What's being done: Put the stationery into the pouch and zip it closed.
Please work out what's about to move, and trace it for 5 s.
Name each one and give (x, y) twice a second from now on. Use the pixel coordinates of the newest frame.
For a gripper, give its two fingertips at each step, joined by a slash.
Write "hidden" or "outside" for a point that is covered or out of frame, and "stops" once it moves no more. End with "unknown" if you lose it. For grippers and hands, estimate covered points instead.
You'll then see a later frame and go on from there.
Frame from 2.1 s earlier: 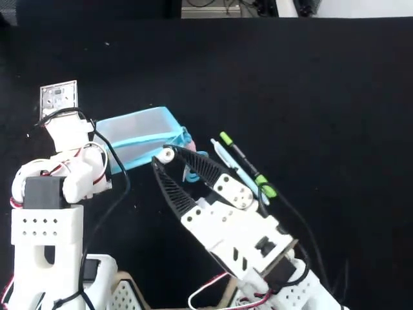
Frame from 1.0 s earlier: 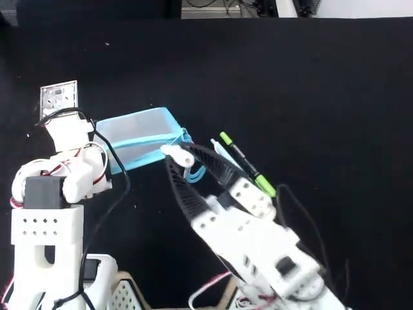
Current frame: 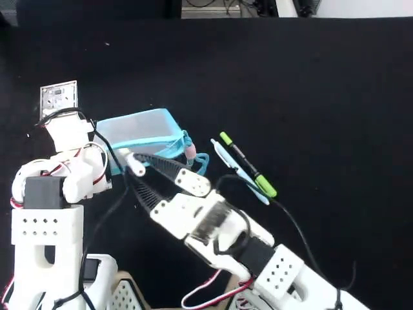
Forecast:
blue mesh zipper pouch: (137, 140) (137, 139) (137, 141) (137, 140) (140, 131) (142, 125) (141, 129) (142, 126) (143, 123) (143, 127) (144, 128)
white pen: (131, 161) (131, 153) (132, 152) (133, 148) (131, 134) (131, 126) stops
left gripper: (99, 157)/(101, 152) (99, 157)/(101, 152) (97, 155)/(99, 150) (97, 150)/(98, 145) (98, 137)/(99, 132) (99, 130)/(100, 125) (99, 134)/(100, 129) (100, 135)/(101, 130) stops
right gripper: (126, 169)/(134, 155) (142, 173)/(168, 145) (162, 165)/(186, 141) (183, 155)/(206, 136) (210, 137)/(235, 126) (189, 141)/(209, 128) (145, 134)/(161, 121) (136, 124)/(152, 115) (137, 117)/(152, 110) (142, 121)/(152, 116) (138, 130)/(149, 124)

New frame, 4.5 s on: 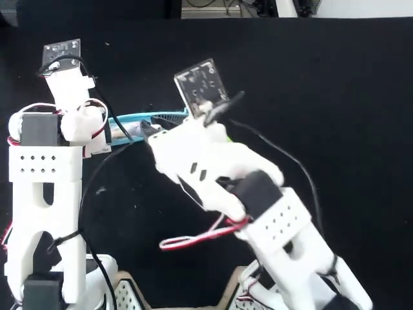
blue mesh zipper pouch: (143, 127) (144, 128) (144, 128) (145, 129) (141, 129) (138, 129) stops
green and black marker: (248, 165) (248, 165) (248, 165) (248, 165) (248, 165) (248, 165) (248, 165) (250, 165) (257, 164) (266, 163) (269, 162)
left gripper: (102, 136)/(103, 131) (102, 136)/(103, 131) (102, 137)/(103, 132) (102, 137)/(103, 132) (99, 137)/(100, 132) (97, 138)/(97, 133) stops
right gripper: (142, 121)/(152, 116) (138, 130)/(149, 124) (135, 139)/(146, 132) (131, 149)/(143, 139) (164, 150)/(177, 141) (197, 152)/(212, 143) (230, 154)/(247, 145) (232, 154)/(245, 146) (243, 152)/(252, 146) (255, 148)/(263, 144) (256, 144)/(264, 140)

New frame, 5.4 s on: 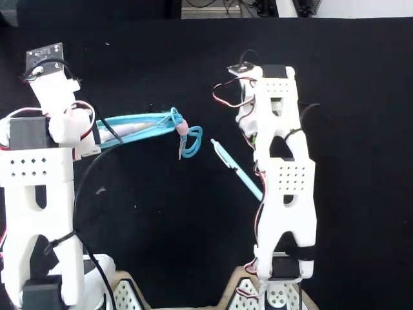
green and black marker: (270, 160) (273, 156) (261, 150) (227, 142) (192, 135) (157, 128) (140, 127) (135, 129) (131, 131) stops
right gripper: (257, 143)/(265, 139) (260, 140)/(268, 136) (248, 139)/(257, 132) (216, 140)/(226, 129) (185, 137)/(196, 124) (156, 130)/(168, 116) (154, 121)/(167, 108) (170, 112)/(185, 100) (186, 103)/(203, 91) (220, 124)/(241, 113) (221, 152)/(239, 142)

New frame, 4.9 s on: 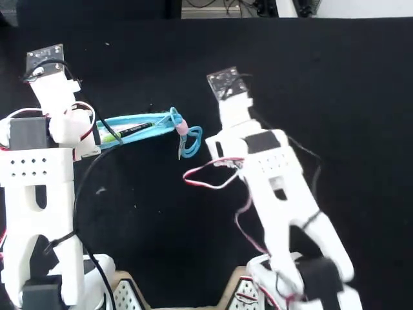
light blue pen: hidden (240, 172) (240, 172) (251, 171) (266, 170) (271, 171) (281, 170) (273, 162) (239, 141) (175, 140) (136, 121)
right gripper: (221, 149)/(240, 139) (222, 159)/(236, 150) (223, 158)/(233, 151) (237, 157)/(245, 152) (256, 156)/(264, 151) (264, 154)/(272, 150) (266, 151)/(275, 147) (256, 140)/(266, 134) (220, 121)/(235, 114) (170, 125)/(188, 112) (128, 106)/(142, 94)

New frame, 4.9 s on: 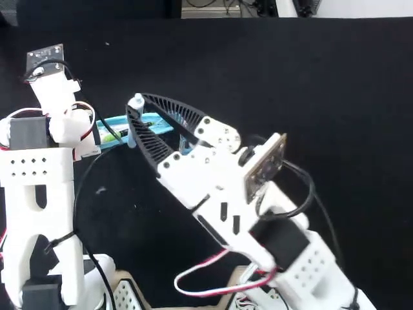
blue mesh zipper pouch: (135, 129) (135, 129) (135, 129) (135, 129) (135, 129) (135, 129) (135, 129) (135, 129) (133, 135) (131, 140) (130, 143)
white pen: (127, 129) (127, 129) (127, 129) (127, 129) (127, 129) (127, 129) (127, 129) (127, 129) (124, 134) (121, 139) (121, 141)
green and black marker: (130, 131) (130, 131) (130, 131) (130, 131) (130, 131) (130, 132) (130, 132) (130, 132) (128, 136) (126, 141) (126, 143)
light blue pen: (135, 121) (140, 120) (147, 119) (156, 117) (148, 118) (135, 120) (132, 124) (132, 130) (130, 136) (129, 141) hidden
right gripper: (127, 106)/(141, 94) (135, 107)/(150, 95) (143, 107)/(159, 94) (152, 104)/(169, 93) (142, 106)/(158, 94) (129, 109)/(141, 95) (154, 125)/(169, 110) (188, 144)/(207, 129) (176, 148)/(192, 131) (165, 153)/(178, 135) (163, 158)/(171, 148)

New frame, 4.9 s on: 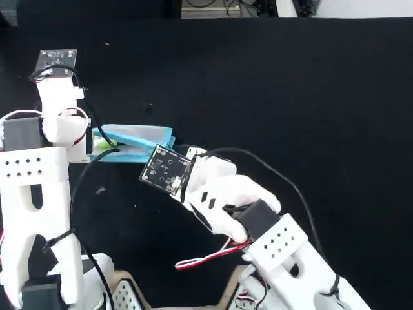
right gripper: (165, 156)/(174, 146) (157, 165)/(163, 155) (153, 172)/(158, 161) (153, 174)/(160, 159) (149, 174)/(164, 154) (149, 171)/(168, 150) (153, 170)/(168, 153) (161, 177)/(169, 164) (165, 180)/(172, 168) (157, 175)/(165, 162) (152, 171)/(161, 159)

